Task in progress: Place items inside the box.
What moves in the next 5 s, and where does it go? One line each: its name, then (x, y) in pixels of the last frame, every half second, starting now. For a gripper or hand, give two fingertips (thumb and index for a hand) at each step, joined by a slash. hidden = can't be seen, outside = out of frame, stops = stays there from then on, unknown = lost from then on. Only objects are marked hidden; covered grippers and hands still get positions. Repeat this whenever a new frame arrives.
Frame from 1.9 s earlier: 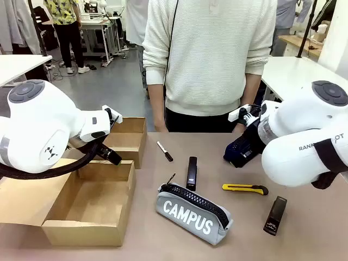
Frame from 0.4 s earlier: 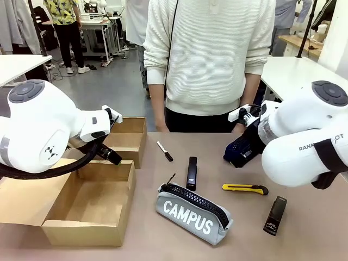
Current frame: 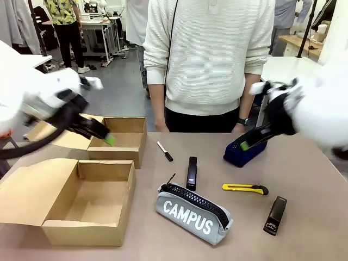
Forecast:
black stapler with label: (275, 216) (275, 216) (275, 216) (275, 216) (275, 216) (275, 216) (275, 214) (249, 164) (203, 119) (144, 119) (115, 131)
hand on the left: (168, 132)/(164, 139) (168, 132)/(164, 139) (168, 132)/(164, 139) (168, 132)/(163, 138) (167, 132)/(163, 138) (164, 131)/(160, 138) (163, 130)/(159, 136) (177, 123)/(175, 131) (187, 110)/(183, 123) (150, 119)/(139, 128) (120, 134)/(107, 139)
hand on the right: (232, 133)/(236, 139) (232, 133)/(236, 139) (232, 133)/(236, 139) (227, 128)/(228, 135) (231, 133)/(234, 144) (256, 189)/(271, 201) (264, 210)/(276, 224) (241, 163)/(250, 174) (201, 109)/(204, 123) (204, 109)/(205, 121) (224, 126)/(226, 132)
robot's left gripper: (113, 143)/(94, 137) (8, 121)/outside outside outside outside stops
robot's right gripper: (264, 139)/(243, 147) outside outside outside outside outside outside outside outside outside outside

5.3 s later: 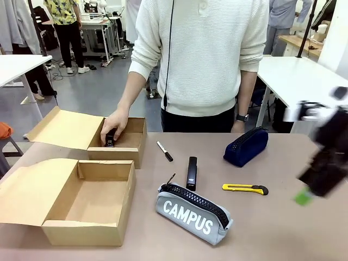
grey CAMPUS pencil case: (194, 213) (194, 213) (194, 213) (194, 213) (194, 213) (194, 213) (196, 218) (200, 225) (222, 237) (220, 236) (202, 226)
navy blue pencil case: (246, 147) hidden hidden hidden hidden hidden hidden hidden (231, 129) (211, 120) (176, 103)
hand on the left: (115, 139)/(104, 145) (142, 104)/(134, 114) outside outside outside (157, 131)/(153, 138) (161, 131)/(156, 138) (166, 131)/(162, 138) (178, 128)/(173, 133) (177, 112)/(173, 120) (169, 87)/(165, 102)
hand on the right: (231, 133)/(235, 139) outside outside outside outside outside outside outside (233, 118)/(241, 123) (219, 107)/(226, 114) (196, 89)/(200, 98)
robot's right gripper: (300, 181)/(295, 200) (220, 194)/(210, 216) (215, 201)/(206, 226) (204, 193)/(191, 217) (199, 201)/(186, 223) (193, 212)/(191, 217) (193, 212)/(190, 218) (199, 225)/(198, 226) (229, 247)/(228, 248) (222, 240)/(220, 241) (197, 224)/(195, 224)

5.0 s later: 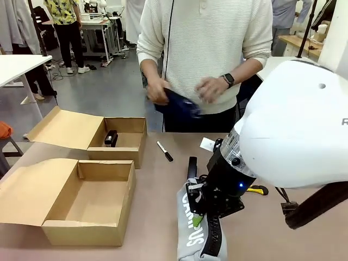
grey CAMPUS pencil case: (202, 226) (188, 217) (140, 208) (99, 200) (104, 193) (93, 190) (87, 196) (88, 201) (90, 200) stops
navy blue pencil case: (176, 103) (132, 122) hidden hidden hidden hidden hidden hidden hidden hidden hidden
hand on the left: (169, 87)/(165, 102) (130, 110)/(120, 110) outside outside (128, 139)/(120, 142) outside outside outside outside outside outside
robot's right gripper: (197, 224)/(195, 224) (187, 216)/(185, 216) (147, 202)/(146, 202) (103, 194)/(101, 193) (111, 191)/(109, 190) (100, 180)/(98, 180) (88, 191)/(87, 190) (93, 198)/(91, 198) (99, 199)/(84, 196) (98, 200)/(81, 196) (103, 197)/(73, 190)

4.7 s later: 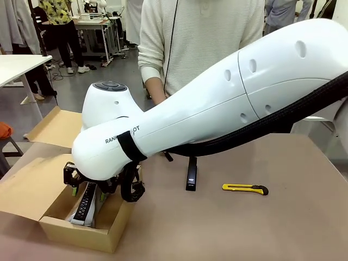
hand on the right: outside outside outside outside outside outside outside (217, 133)/(221, 139) (217, 133)/(221, 139) (216, 133)/(220, 139) (208, 121)/(208, 130)
robot's right gripper: (100, 199)/(77, 194) (103, 197)/(73, 190) (101, 194)/(69, 186) (108, 219)/(69, 216) (111, 208)/(73, 201) (172, 159)/(144, 132) (275, 134)/(270, 92) (332, 176)/(339, 138) (331, 173)/(338, 135) stops

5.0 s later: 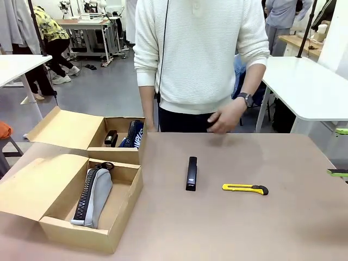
yellow utility knife: (245, 189) (245, 189) (222, 160) (193, 125) (146, 112) (123, 131) (118, 141) stops
hand on the left: (156, 131)/(151, 138) (159, 131)/(155, 137) (168, 121)/(165, 130) (178, 108)/(176, 122) (149, 110)/(143, 117) (124, 121)/(117, 122) outside outside outside outside outside
hand on the right: (208, 121)/(208, 130) (222, 169)/(229, 182) (209, 153)/(214, 165) (189, 121)/(190, 130) (194, 113)/(193, 119) (220, 127)/(222, 133) outside outside outside outside outside
robot's right gripper: (331, 171)/(339, 132) (298, 172)/(286, 141) outside outside (296, 186)/(274, 162) (232, 208)/(204, 196) (226, 207)/(196, 197) (203, 185)/(176, 176) (200, 181)/(175, 173) (198, 182)/(179, 176) (192, 182)/(187, 181)

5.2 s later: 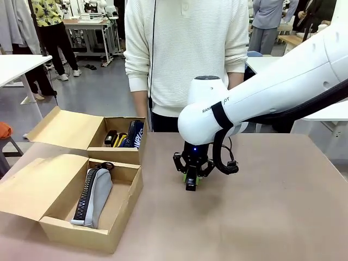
slim black stapler: (191, 174) (193, 175) (188, 189) (182, 206) (175, 218) (166, 209) (157, 200) (221, 195) (220, 199) (182, 197) (145, 195)
cardboard box with lid: (91, 136) (91, 136) (91, 136) (91, 136) (94, 136) (105, 138) (117, 139) stops
hand on the left: outside (154, 131)/(151, 137) (134, 120)/(131, 129) (108, 107)/(107, 119) (92, 98)/(91, 111) (118, 108)/(114, 114) (145, 117)/(136, 117) (145, 118)/(137, 119) (145, 119)/(139, 123) outside outside
hand on the right: outside outside outside outside (75, 127)/(71, 146) (105, 132)/(104, 145) (134, 138)/(138, 145) (133, 136)/(137, 145) (134, 140)/(136, 148) outside outside
robot's right gripper: (196, 183)/(185, 180) (196, 183)/(188, 181) (196, 199)/(186, 198) (201, 231)/(189, 231) (172, 226)/(160, 223) (125, 218)/(113, 215) (154, 209)/(142, 204) (220, 204)/(209, 196) (218, 208)/(207, 201) (188, 211)/(176, 206) (160, 207)/(148, 202)

